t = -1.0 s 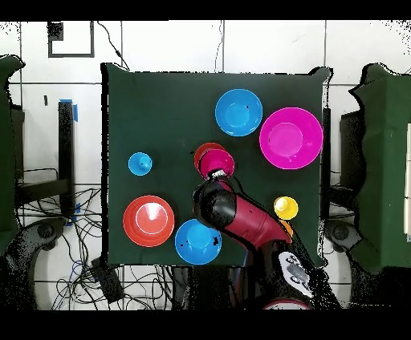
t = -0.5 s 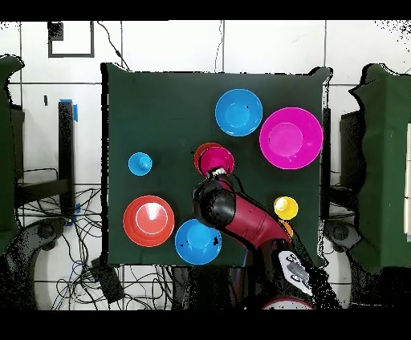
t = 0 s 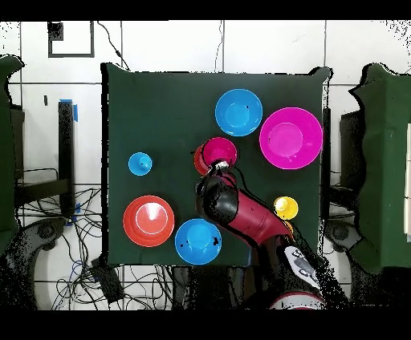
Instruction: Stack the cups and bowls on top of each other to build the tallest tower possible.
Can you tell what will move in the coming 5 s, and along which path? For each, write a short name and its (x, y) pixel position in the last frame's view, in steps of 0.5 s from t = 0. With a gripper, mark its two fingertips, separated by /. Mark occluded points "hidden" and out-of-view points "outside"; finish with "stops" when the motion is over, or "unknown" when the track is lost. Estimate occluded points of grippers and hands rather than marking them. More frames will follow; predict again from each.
pink cup: (220, 153) (221, 144) (214, 142) (204, 144) (196, 151) (188, 167) (193, 174) (199, 176) stops
small red bowl: (211, 159) (211, 159) (209, 159) (203, 161) (194, 167) (184, 180) stops
purple cup: hidden (216, 160) (211, 160) (201, 161) (195, 164) hidden hidden (187, 184) stops
gripper: (227, 167)/(227, 167) (229, 156)/(229, 156) (221, 154)/(221, 154) (212, 156)/(212, 156) (201, 164)/(201, 164) (192, 181)/(192, 181) (200, 187)/(200, 187) (206, 189)/(206, 189) stops

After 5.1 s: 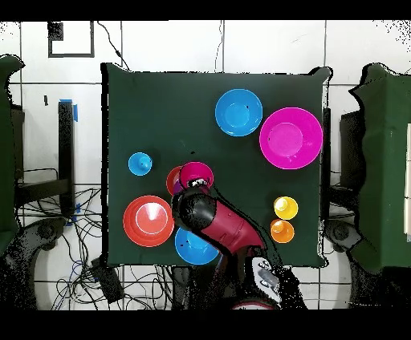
pink cup: (196, 177) (191, 176) (189, 174) (191, 173) (188, 171) (180, 167) (169, 168) (163, 176) (168, 171) (179, 150) (180, 144)
gripper: (203, 190)/(203, 190) (197, 189)/(197, 189) (196, 187)/(196, 187) (199, 187)/(199, 187) (196, 185)/(196, 185) (186, 180)/(186, 180) (175, 181)/(175, 181) (163, 195)/(163, 195) (178, 184)/(178, 184) (184, 160)/(184, 160) (187, 157)/(187, 157)

